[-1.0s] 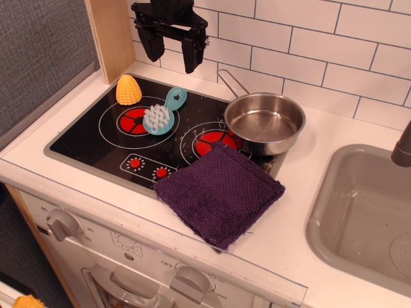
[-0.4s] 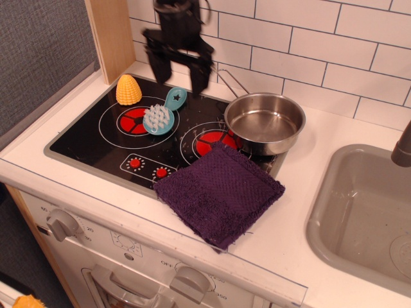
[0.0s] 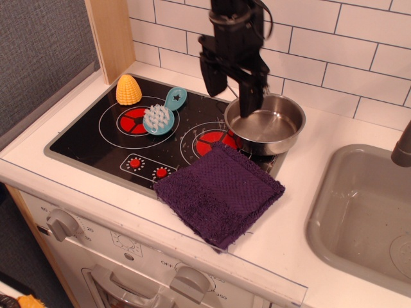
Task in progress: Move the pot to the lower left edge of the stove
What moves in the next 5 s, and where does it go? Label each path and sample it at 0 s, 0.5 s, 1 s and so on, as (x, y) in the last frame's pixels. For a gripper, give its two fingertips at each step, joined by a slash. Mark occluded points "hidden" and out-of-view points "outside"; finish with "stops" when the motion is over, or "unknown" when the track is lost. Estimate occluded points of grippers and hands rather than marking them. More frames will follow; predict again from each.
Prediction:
silver pot with wire handle: (264, 122) (264, 122) (264, 122) (264, 122) (266, 121) (261, 88) (181, 70) (114, 88) (76, 112) (78, 129) (78, 132)
black robot gripper: (214, 96)/(245, 117) (258, 121)/(288, 148) (271, 135)/(300, 163) (278, 142)/(296, 160) (283, 143)/(290, 154) (283, 95)/(290, 104) (209, 74)/(217, 81) (146, 94)/(155, 99) (108, 119)/(118, 123) (108, 130)/(129, 135) (116, 117)/(145, 125)

